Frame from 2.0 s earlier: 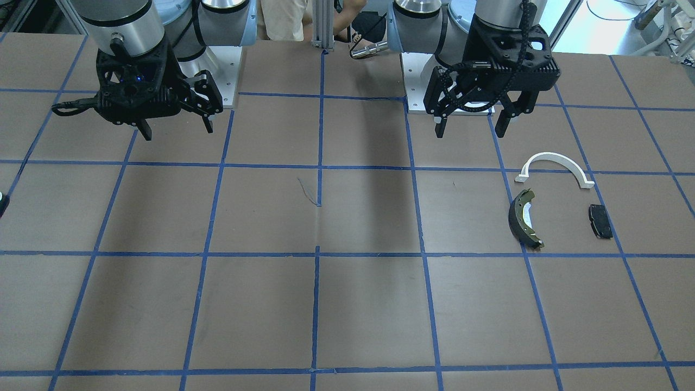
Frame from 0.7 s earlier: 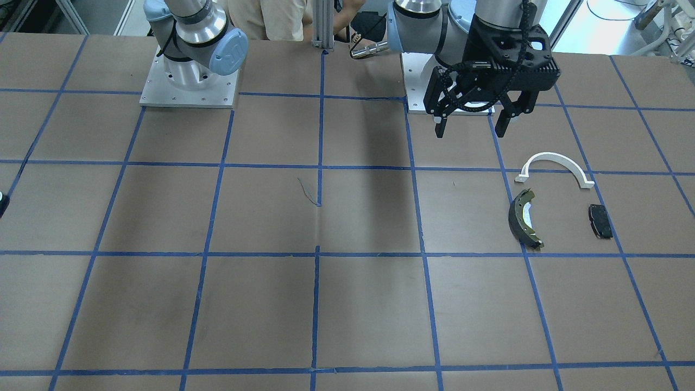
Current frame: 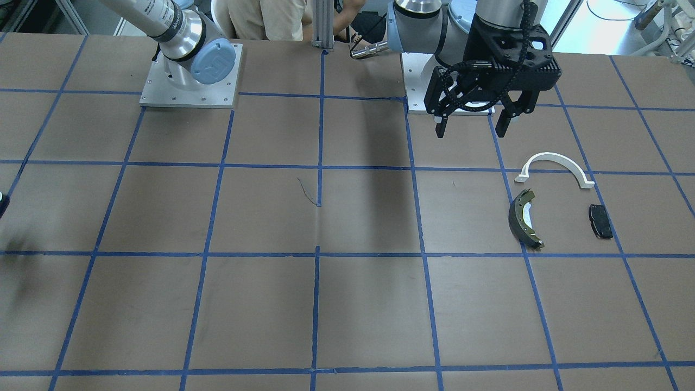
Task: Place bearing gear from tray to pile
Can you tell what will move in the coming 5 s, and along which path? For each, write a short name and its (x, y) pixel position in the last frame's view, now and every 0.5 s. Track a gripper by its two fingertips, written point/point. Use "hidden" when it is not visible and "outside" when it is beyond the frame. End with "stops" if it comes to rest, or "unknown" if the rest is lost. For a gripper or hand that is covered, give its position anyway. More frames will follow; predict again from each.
robot's right gripper: outside outside outside outside outside outside outside (112, 251)/(100, 256) (239, 229)/(228, 231) (324, 224)/(314, 225) (343, 221)/(330, 221)

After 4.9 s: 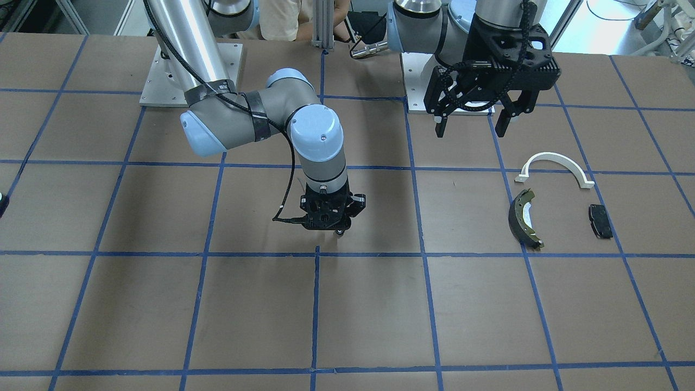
robot's left gripper: (495, 135)/(441, 135) (495, 136)/(441, 135) (482, 147)/(430, 147) (409, 171)/(362, 173) (368, 184)/(329, 186) (360, 202)/(323, 204) (355, 219)/(319, 221) (354, 229)/(318, 231) (354, 231)/(319, 233) (345, 234)/(330, 235) (350, 237)/(340, 238)
robot's right gripper: (342, 220)/(331, 220) (317, 231)/(280, 231) (182, 233)/(136, 231) (37, 224)/outside outside outside outside outside outside outside outside

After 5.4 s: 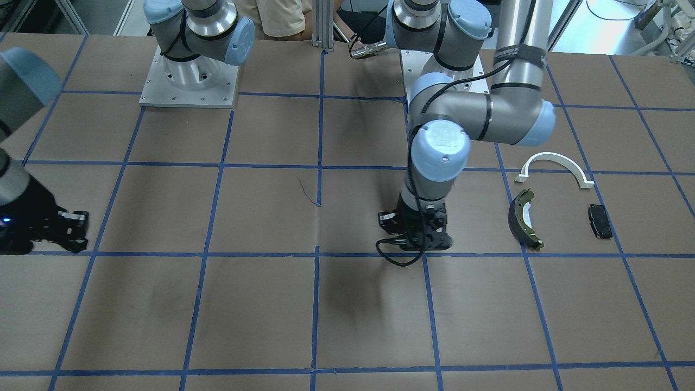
robot's left gripper: (410, 237)/(400, 237) (509, 226)/(499, 226) (560, 228)/(550, 226) (568, 226)/(554, 225) (571, 222)/(534, 217) (500, 221)/(462, 223) (409, 225)/(371, 230) (376, 225)/(341, 228) (369, 226)/(343, 227) (362, 228)/(352, 228) (431, 230)/(420, 231)
robot's right gripper: (86, 245)/(74, 246) (211, 223)/(200, 224) (307, 222)/(297, 223) (353, 214)/(339, 215) (325, 223)/(283, 227) (229, 195)/(175, 199) (206, 154)/(146, 157) (210, 148)/(154, 148) stops

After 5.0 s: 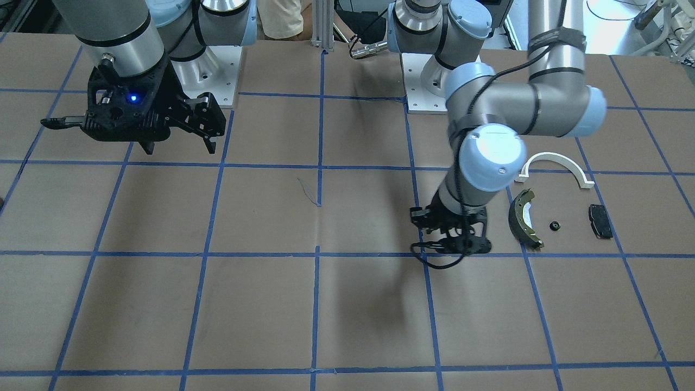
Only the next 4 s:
robot's left gripper: (439, 230)/(428, 230) (547, 224)/(536, 223) (585, 231)/(575, 229) (582, 228)/(573, 226) (585, 227)/(566, 224) (589, 220)/(549, 214) (544, 178)/(495, 178) (504, 147)/(449, 145) (494, 145)/(440, 141)

